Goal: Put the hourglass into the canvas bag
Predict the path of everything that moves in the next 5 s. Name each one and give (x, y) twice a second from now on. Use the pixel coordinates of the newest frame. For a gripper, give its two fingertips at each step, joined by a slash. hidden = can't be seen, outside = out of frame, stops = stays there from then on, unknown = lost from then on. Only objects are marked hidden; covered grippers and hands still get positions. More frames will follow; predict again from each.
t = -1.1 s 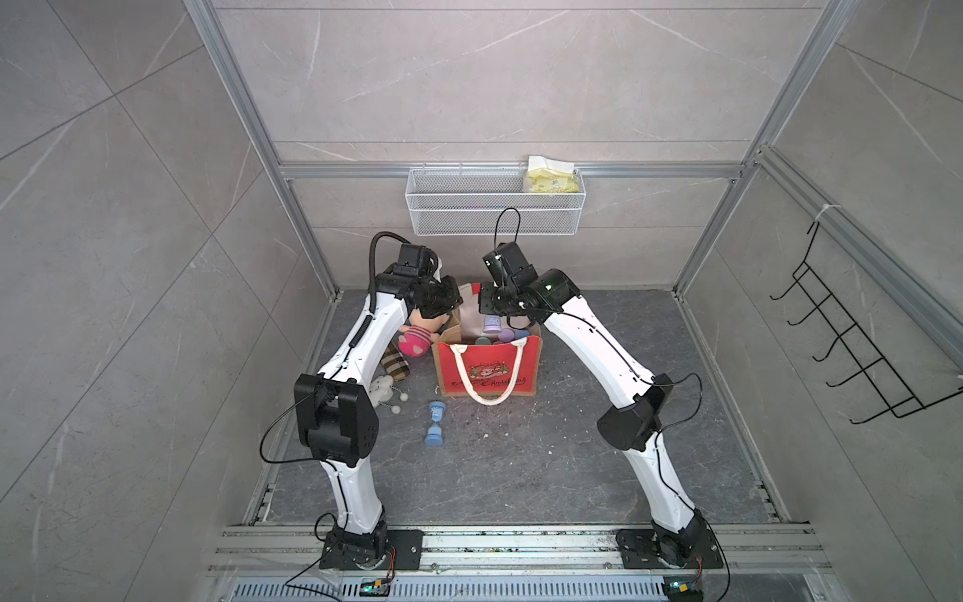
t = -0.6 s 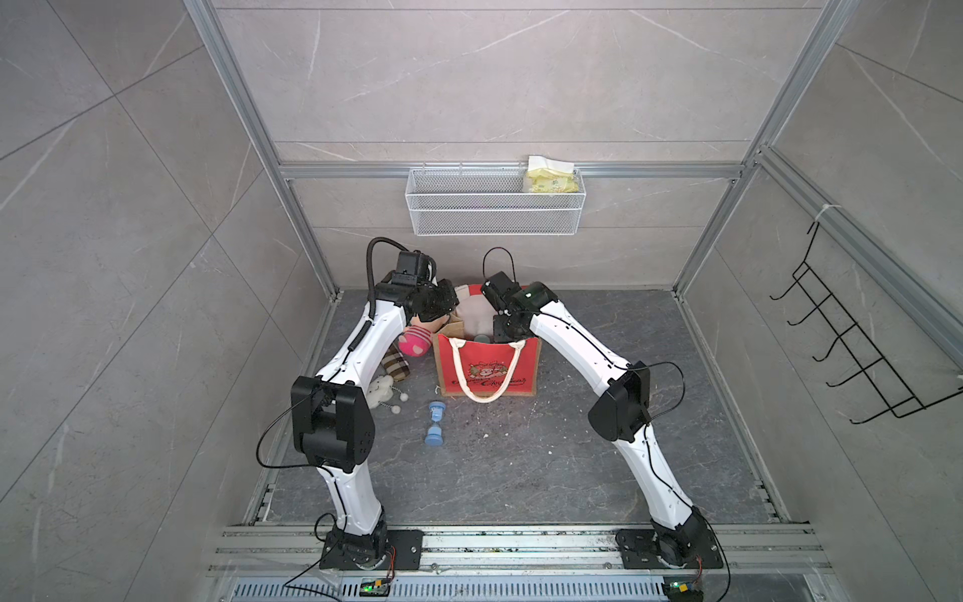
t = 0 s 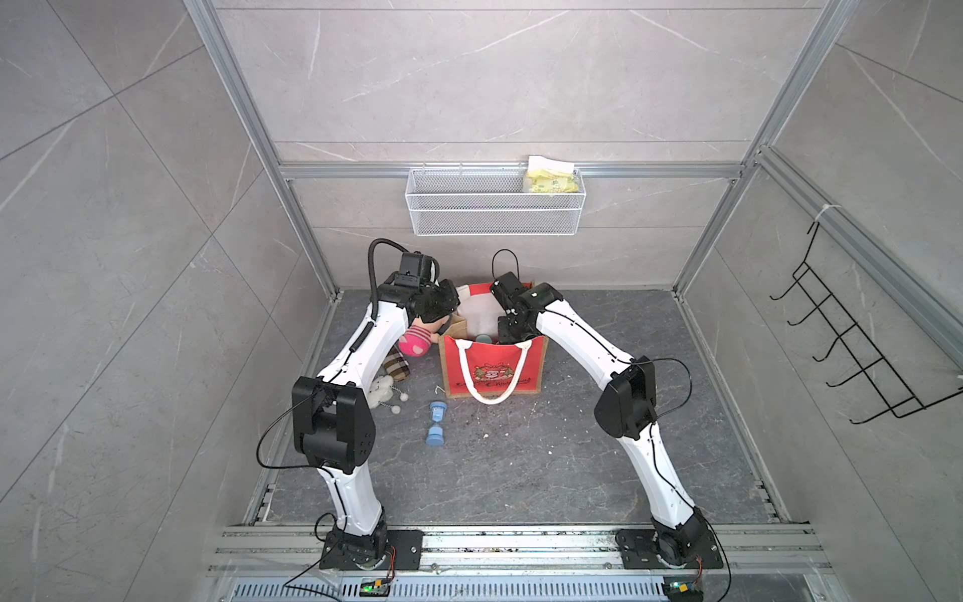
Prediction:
blue hourglass: (435, 423) (435, 423) (435, 423) (435, 423) hidden (435, 423) hidden hidden hidden hidden (457, 345)
robot's left gripper: (457, 303)/(459, 302) (454, 305)/(458, 303) (436, 308)/(458, 296) (394, 318)/(425, 303) (364, 347)/(398, 328) (343, 361)/(380, 338) (340, 365)/(381, 340) (343, 366)/(384, 341) (342, 365)/(383, 340) (335, 342)/(378, 318) (348, 316)/(389, 294)
robot's right gripper: (505, 339)/(524, 338) (490, 314)/(521, 314) (456, 328)/(495, 321) (443, 434)/(481, 410) (419, 447)/(456, 431) (415, 442)/(444, 435) (424, 439)/(447, 434) (428, 434)/(444, 431) (428, 437)/(444, 432) (432, 428)/(449, 422) (441, 384)/(461, 379)

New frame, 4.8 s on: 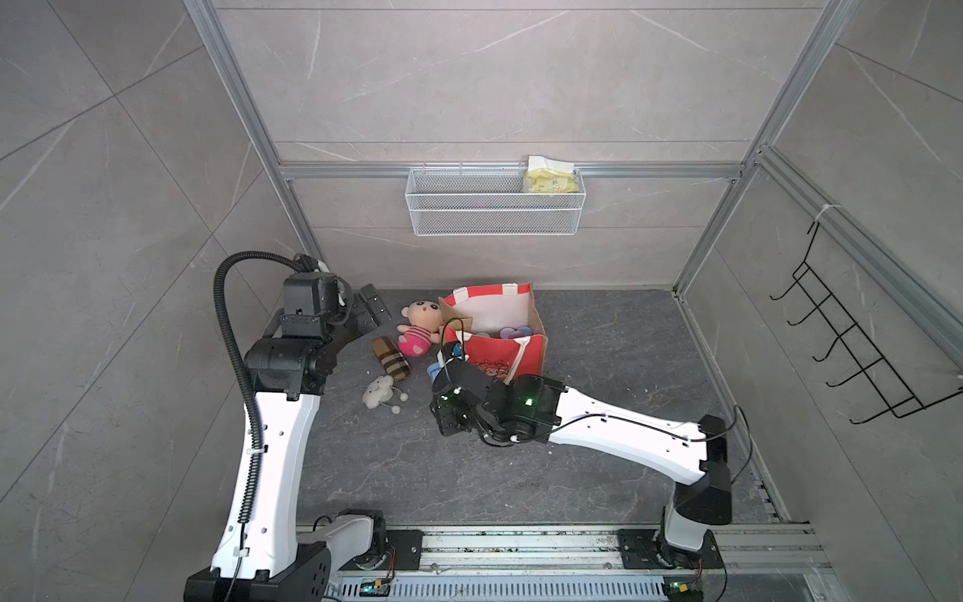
blue hourglass: (445, 363) (475, 319) (484, 309) (483, 311) (481, 316) (479, 322) hidden hidden hidden hidden hidden
robot's left gripper: (336, 322)/(380, 299) (381, 315)/(415, 296) (430, 317)/(456, 304) (441, 308)/(455, 301) (450, 302)/(453, 301) (452, 303)/(455, 302) (452, 303)/(454, 302) (440, 305)/(459, 296) (365, 317)/(406, 299) (338, 420)/(378, 406) (365, 386)/(402, 383)
robot's right gripper: (433, 408)/(452, 402) (466, 345)/(484, 343) (475, 326)/(492, 326) (474, 329)/(489, 328) (478, 333)/(493, 332) (473, 339)/(487, 338) (470, 339)/(492, 336) (481, 319)/(517, 313) (608, 302)/(655, 309) (637, 388)/(677, 397) (613, 374)/(650, 378)

